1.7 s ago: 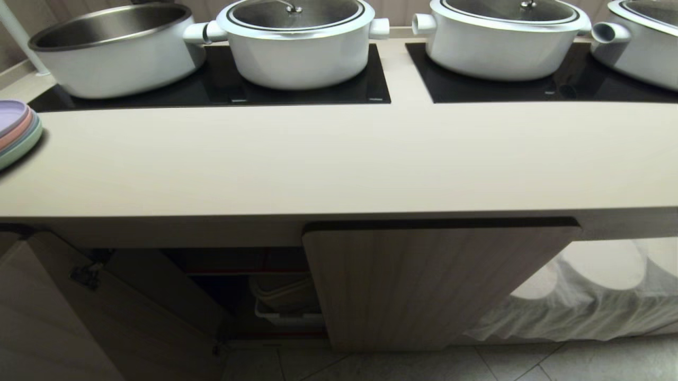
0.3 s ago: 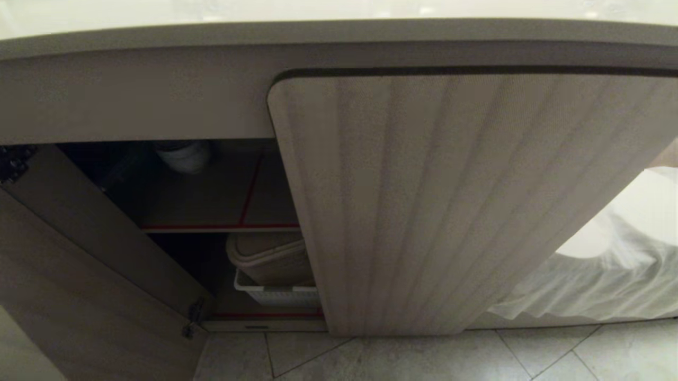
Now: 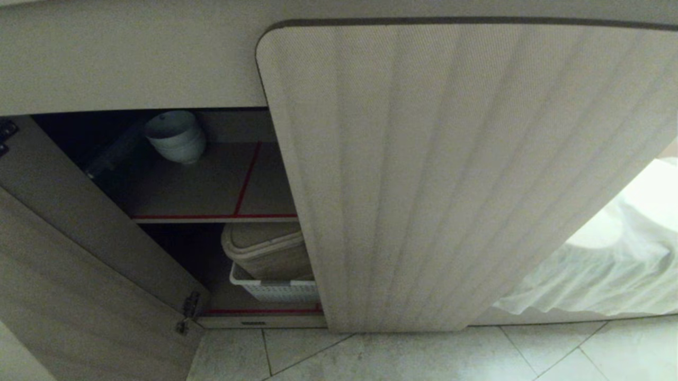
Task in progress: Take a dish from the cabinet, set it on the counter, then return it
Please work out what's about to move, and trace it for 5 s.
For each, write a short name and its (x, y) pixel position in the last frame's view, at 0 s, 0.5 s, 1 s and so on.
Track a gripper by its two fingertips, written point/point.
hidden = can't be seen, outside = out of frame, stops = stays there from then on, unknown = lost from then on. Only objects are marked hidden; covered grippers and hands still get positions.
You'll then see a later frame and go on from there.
white bowl: hidden hidden hidden hidden (160, 378) (181, 359) (198, 350) (200, 334) (203, 310) (212, 285) (224, 259)
robot's left gripper: outside outside outside outside outside outside (182, 369)/(187, 364) (190, 346)/(194, 341) (181, 323)/(185, 318) (193, 299)/(197, 294) (204, 276)/(208, 272)

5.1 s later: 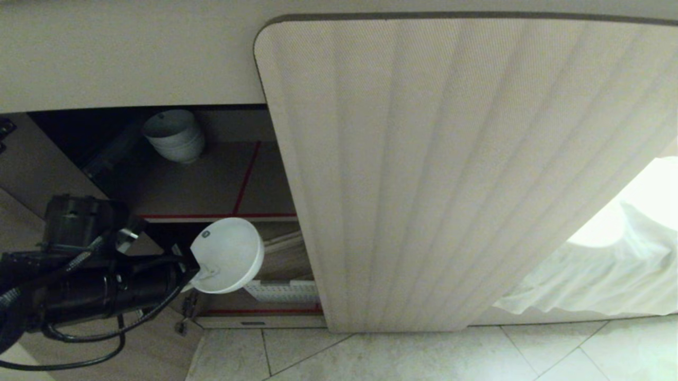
white bowl: (226, 255) (233, 253) (237, 240) (237, 229) (232, 221) (233, 207) (233, 201) (234, 195) (238, 193) (242, 194) (245, 187)
robot's left gripper: (206, 272)/(210, 268) (213, 269)/(217, 265) (220, 256)/(224, 252) (217, 247)/(221, 243) (212, 240)/(216, 236) (212, 226)/(215, 222) (212, 221)/(215, 217) (214, 213)/(217, 209) (216, 213)/(219, 209) (222, 214)/(225, 210) (227, 209)/(230, 205)

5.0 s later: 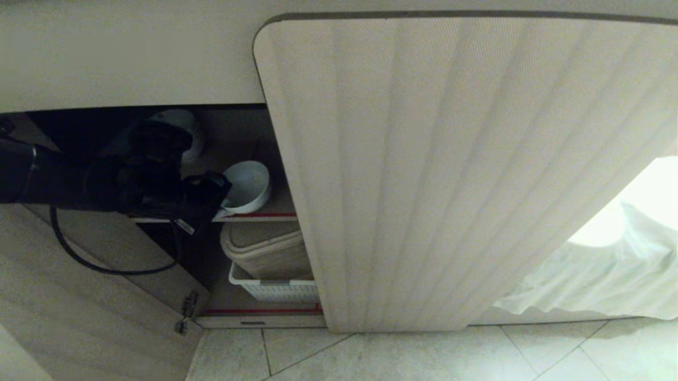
robot's left gripper: (227, 209)/(230, 205) (229, 207)/(231, 202) (227, 205)/(229, 201) (226, 203)/(229, 199) (227, 202)/(229, 198) (228, 204)/(230, 200) (228, 205)/(231, 201) (228, 205)/(230, 201) (220, 207)/(234, 181) (217, 208)/(236, 174) (215, 207)/(236, 171)

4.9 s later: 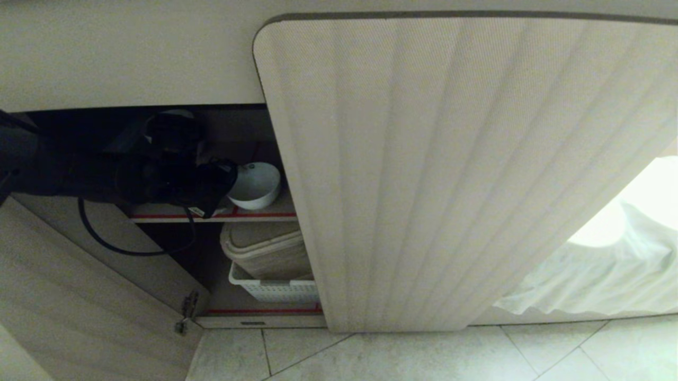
robot's left gripper: (215, 207)/(235, 171) (214, 200)/(234, 163) (219, 194)/(243, 159) (218, 199)/(250, 170) (205, 199)/(245, 180) (191, 199)/(236, 185) (195, 205)/(215, 199) (197, 214)/(199, 214) (179, 239)/(181, 238) (157, 248)/(159, 248) (127, 276)/(129, 276)

